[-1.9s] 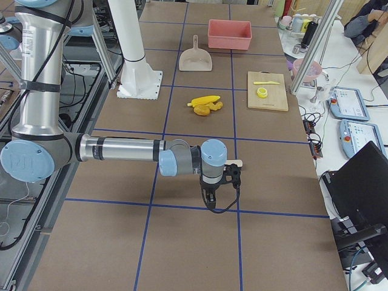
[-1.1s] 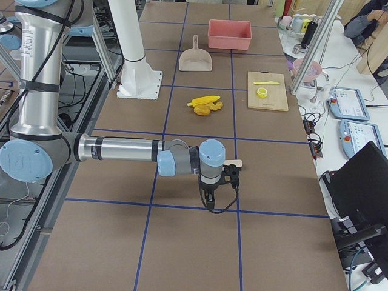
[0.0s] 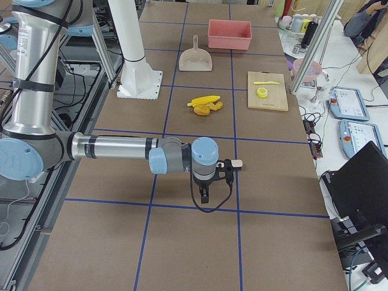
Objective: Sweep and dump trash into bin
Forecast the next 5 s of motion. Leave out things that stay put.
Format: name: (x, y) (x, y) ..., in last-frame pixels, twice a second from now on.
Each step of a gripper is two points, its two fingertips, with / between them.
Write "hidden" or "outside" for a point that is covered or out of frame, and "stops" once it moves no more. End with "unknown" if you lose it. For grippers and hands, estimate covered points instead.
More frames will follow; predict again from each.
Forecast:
beige hand brush: (216, 164) (216, 164) (216, 164) (216, 164) (216, 164) (216, 164) (216, 165) (216, 166) (217, 166) (219, 164) (223, 158)
robot's left gripper: outside/(214, 1) outside/(215, 1) outside outside (227, 1)/(221, 6) (224, 17)/(215, 21) (216, 28)/(206, 32) (206, 35)/(194, 37) (201, 38)/(189, 40) (200, 43)/(188, 45) (198, 46)/(186, 47)
robot's right gripper: (203, 178)/(205, 199) (193, 170)/(191, 191) (189, 162)/(186, 181) (188, 156)/(187, 173) (194, 156)/(193, 172) (197, 156)/(196, 170) (194, 158)/(193, 172) (191, 162)/(190, 171) (191, 164)/(190, 169) (194, 161)/(193, 165) (198, 155)/(198, 160)

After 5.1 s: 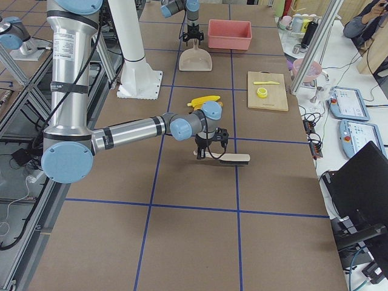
beige hand brush: (224, 158) (225, 153) (227, 148) (228, 143) (226, 135) (225, 130) (224, 126) (221, 115) (217, 115) (212, 116) (208, 117)
beige dustpan: (195, 58) (195, 58) (195, 58) (195, 58) (195, 58) (194, 56) (193, 53) (198, 57) (205, 64) (212, 71) (212, 78)
robot's left gripper: (198, 46)/(186, 47) (198, 48)/(187, 49) (198, 49)/(187, 50) (198, 48)/(186, 49) (198, 49)/(187, 50) (194, 50)/(190, 50) (193, 46)/(189, 46) (196, 48)/(192, 48) (208, 53)/(204, 53) (214, 62)/(210, 62) (211, 67)/(207, 67)
robot's right gripper: (198, 154)/(198, 159) (199, 155)/(199, 159) (202, 148)/(201, 152) (203, 139)/(203, 144) (201, 134)/(201, 139) (195, 126)/(195, 131) (197, 123)/(197, 128) (199, 113)/(199, 118) (191, 110)/(191, 114) (187, 114)/(186, 119) (185, 111)/(184, 116)

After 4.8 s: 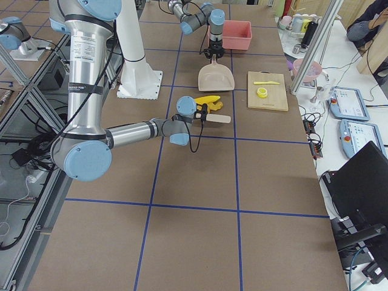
beige hand brush: (209, 117) (206, 116) (202, 114) (197, 112) (197, 103) (199, 93) (200, 87) (203, 88) (208, 98) (214, 108) (215, 106)
beige dustpan: (216, 76) (208, 81) (206, 83) (205, 83) (204, 84) (204, 84) (204, 84) (205, 84) (206, 83) stops
yellow toy corn cob: (204, 101) (204, 101) (204, 100) (204, 99) (203, 93) (201, 85) (199, 86) (198, 87) hidden hidden hidden
brown toy potato: (202, 109) (202, 107) (202, 107) (201, 106) (204, 99) (208, 89) (210, 85) (211, 83) (212, 83) stops
orange toy ginger root: (215, 106) (215, 106) (215, 106) (215, 105) (217, 103) (221, 100) stops
robot's left gripper: (214, 64)/(210, 64) (207, 70)/(203, 70) stops
robot's right gripper: (186, 112)/(185, 117) (183, 109)/(182, 113) (178, 105)/(177, 110) (174, 104)/(173, 109) (174, 98)/(173, 102) (176, 86)/(175, 90) (176, 78)/(176, 82) (178, 78)/(177, 82) (185, 94)/(185, 98) (191, 112)/(191, 117) (194, 107)/(195, 111)

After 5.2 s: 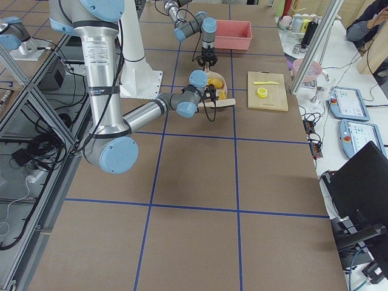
beige hand brush: (215, 104) (210, 98) (209, 94) (208, 89) (207, 84) (207, 82) (211, 87) (217, 94) (216, 94) stops
orange toy ginger root: (222, 98) (222, 100) (222, 98) (221, 96) (220, 94) (220, 93) (221, 91) (222, 88) (222, 86) (222, 84) (223, 82)
robot's right gripper: (192, 105)/(193, 109) (188, 100)/(189, 104) (187, 95)/(188, 99) (186, 88)/(186, 92) (183, 81)/(183, 85) (184, 78)/(184, 82) (191, 82)/(192, 86) (194, 96)/(195, 100) (195, 99)/(196, 103) (193, 94)/(193, 98) (191, 90)/(192, 94)

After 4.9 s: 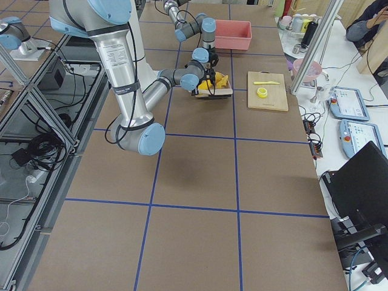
beige hand brush: (213, 93) (216, 91) (227, 94) (226, 114) (222, 138) (219, 160) (216, 156) (213, 153) (211, 152) stops
beige dustpan: (212, 83) (214, 82) (217, 81) (227, 71) (239, 58) (250, 44) (250, 29) (251, 14) (243, 9) (234, 4) (231, 5)
yellow toy corn cob: (207, 84) (208, 83) hidden hidden hidden (241, 49) (242, 34) (244, 19) (236, 12) (226, 7) (224, 8)
brown toy potato: (218, 78) (220, 77) (222, 76) (230, 66) (240, 52) (249, 39) (250, 25) (250, 10) (243, 5) (234, 1) (233, 2)
orange toy ginger root: (222, 82) (225, 81) (225, 82) (234, 71) (245, 58) (256, 44) (256, 30) (256, 16) (247, 11) (238, 7) (235, 8)
robot's left gripper: (209, 73)/(205, 73) (210, 73)/(206, 73) (211, 73)/(207, 73) (215, 72)/(211, 73) (231, 54)/(226, 56) (239, 42)/(234, 44) (242, 25)/(238, 27) (238, 10)/(235, 11) (231, 4)/(227, 5) (224, 2)/(220, 3) (222, 1)/(219, 2)
robot's right gripper: (191, 90)/(192, 94) (194, 89)/(194, 93) (206, 91)/(206, 95) (212, 115)/(212, 119) (202, 144)/(202, 148) (194, 157)/(194, 161) (193, 154)/(193, 159) (188, 146)/(188, 151) stops

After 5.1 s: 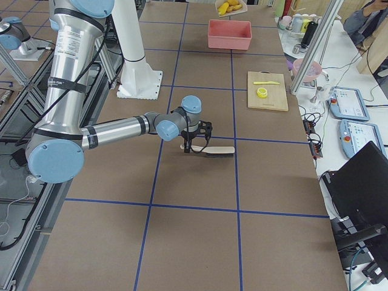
beige dustpan: (230, 5) (230, 7) (230, 8) (229, 8) (228, 6) (229, 3) (233, 1) (238, 1) (243, 4) (247, 11) (228, 36)
yellow toy corn cob: (224, 8) (223, 10) (223, 11) (226, 23) (229, 34) (228, 34) (227, 34) (227, 34) (227, 34) (227, 34) hidden
orange toy ginger root: (235, 8) (234, 12) (233, 15) (238, 27) (244, 38) hidden hidden hidden hidden hidden hidden
robot's left gripper: (223, 0)/(219, 1) outside outside outside outside outside outside outside outside (237, 3)/(233, 5) (226, 28)/(222, 28)
robot's right gripper: (187, 143)/(187, 152) (188, 140)/(187, 154) (192, 143)/(191, 158) (202, 168)/(204, 185) (202, 195)/(202, 215) (200, 199)/(200, 220) (202, 197)/(202, 218) (209, 191)/(209, 212) (220, 179)/(220, 199) (221, 181)/(225, 201) (219, 184)/(223, 204)

